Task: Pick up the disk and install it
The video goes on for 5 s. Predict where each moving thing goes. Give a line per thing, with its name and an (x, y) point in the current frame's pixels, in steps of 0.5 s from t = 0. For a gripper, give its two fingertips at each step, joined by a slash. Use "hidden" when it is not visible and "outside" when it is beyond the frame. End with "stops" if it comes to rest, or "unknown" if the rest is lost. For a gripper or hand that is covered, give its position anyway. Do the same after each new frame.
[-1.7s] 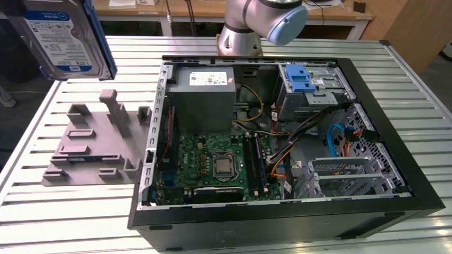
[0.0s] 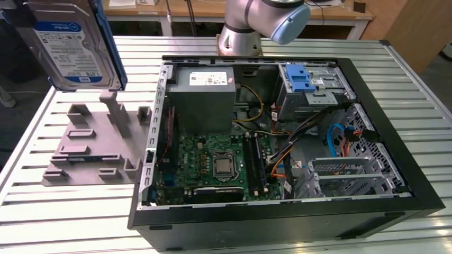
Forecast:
hard drive in blue caddy: (73, 44) (81, 46) (89, 48) (97, 49) (106, 51) (115, 53) (124, 54) (136, 55) (146, 55) (155, 55) (163, 55)
gripper: (42, 21)/(33, 31) (49, 23)/(40, 33) (57, 25)/(49, 36) (66, 26)/(58, 38) (76, 28)/(68, 40) (86, 30)/(79, 42) (96, 32)/(90, 43) (108, 33)/(103, 44) (121, 33)/(116, 45) (130, 33)/(126, 45) (134, 33)/(130, 45)

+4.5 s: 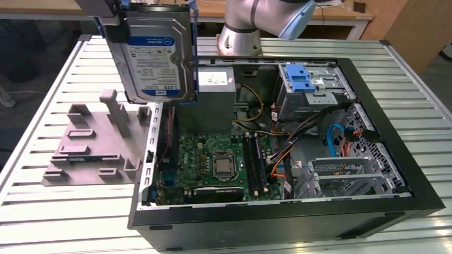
hard drive in blue caddy: (155, 55) (163, 55) (170, 55) (177, 56) (186, 56) (197, 56) (208, 56) (223, 56) (237, 57) (249, 57) (254, 57)
gripper: (130, 33)/(126, 45) (134, 33)/(130, 45) (142, 33)/(138, 45) (151, 33)/(148, 45) (161, 33)/(159, 45) (171, 33)/(169, 44) (184, 33)/(183, 44) (200, 33)/(200, 45) (217, 33)/(217, 45) (225, 34)/(227, 45) (231, 34)/(232, 45)

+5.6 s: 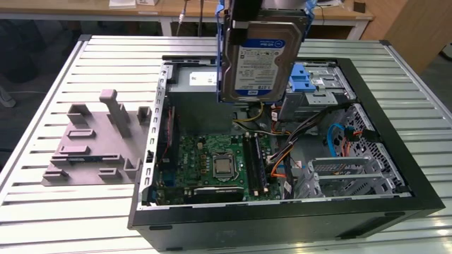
hard drive in blue caddy: (261, 58) (265, 58) (270, 58) (275, 59) (279, 59) (280, 60) (282, 64) (283, 69) (289, 74) (294, 78) (300, 83)
gripper: (237, 34)/(239, 45) (241, 34)/(243, 45) (246, 34)/(248, 45) (251, 34)/(254, 45) (256, 34)/(259, 45) (257, 36)/(260, 47) (258, 40)/(261, 52) (260, 46)/(263, 58) (262, 52)/(265, 65) (269, 56)/(274, 69) (275, 58)/(279, 72)

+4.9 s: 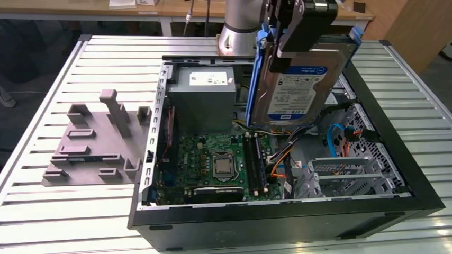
hard drive in blue caddy: (299, 82) (303, 89) (308, 97) (312, 104) (317, 109) (322, 114) (327, 119) (334, 123) (339, 126) (346, 129) (353, 130)
gripper: (274, 58)/(279, 71) (277, 62)/(281, 76) (280, 73)/(285, 88) (284, 80)/(290, 95) (292, 83)/(298, 99) (295, 90)/(301, 106) (299, 96)/(306, 112) (309, 98)/(316, 114) (312, 104)/(319, 122) (320, 106)/(327, 123) (330, 106)/(338, 123)

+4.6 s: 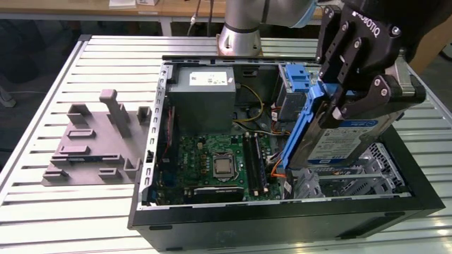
hard drive in blue caddy: (347, 130) (354, 130) (362, 130) (369, 130) (376, 130) (380, 130) (383, 131) (384, 132) (383, 133) (381, 135) (379, 137)
gripper: (322, 106)/(329, 123) (333, 106)/(341, 123) (343, 106)/(352, 123) (350, 106)/(359, 123) (354, 106)/(363, 123) (358, 106)/(368, 123) (362, 107)/(372, 124) (362, 108)/(372, 125) (362, 111)/(372, 127) (360, 114)/(369, 130) (359, 115)/(368, 132)

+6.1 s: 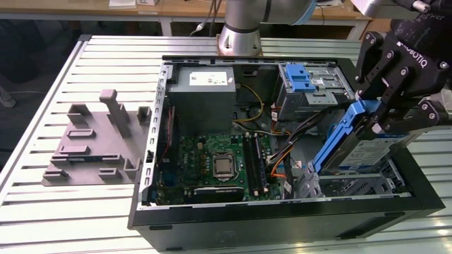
hard drive in blue caddy: (376, 140) (374, 142) (372, 144) (370, 145) (368, 147) (366, 149) (364, 151) (361, 153) (359, 155) (355, 159) (343, 172)
gripper: (356, 118)/(365, 135) (355, 121)/(363, 137) (353, 123)/(362, 139) (352, 125)/(360, 141) (350, 127)/(358, 143) (348, 130)/(356, 146) (347, 132)/(354, 148) (345, 135)/(352, 150) (343, 137)/(350, 153) (341, 139)/(349, 155) (340, 139)/(349, 158)

